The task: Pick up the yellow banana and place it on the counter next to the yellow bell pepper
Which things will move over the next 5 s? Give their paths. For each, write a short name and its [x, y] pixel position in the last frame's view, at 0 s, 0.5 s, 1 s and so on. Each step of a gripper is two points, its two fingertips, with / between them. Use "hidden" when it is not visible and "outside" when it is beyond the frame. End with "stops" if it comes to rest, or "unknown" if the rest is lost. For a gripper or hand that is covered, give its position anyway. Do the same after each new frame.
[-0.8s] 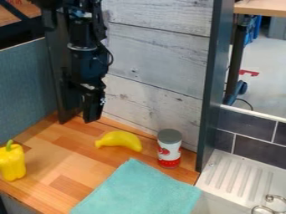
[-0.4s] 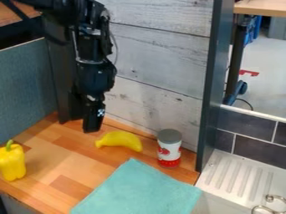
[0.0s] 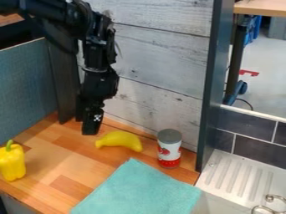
yellow banana: [119, 140] [119, 140] [121, 141] [123, 144] [123, 142] [100, 129] [67, 115] [50, 124] [40, 130] [41, 132] [43, 134]
black robot gripper: [90, 134]/[81, 120] [104, 132]/[98, 117] [116, 142]/[111, 128] [120, 149]/[116, 137] [116, 148]/[113, 138] [93, 135]/[87, 125] [61, 122]/[51, 113] [45, 131]/[34, 123] [35, 134]/[23, 127] [36, 128]/[19, 122] [36, 123]/[15, 117]

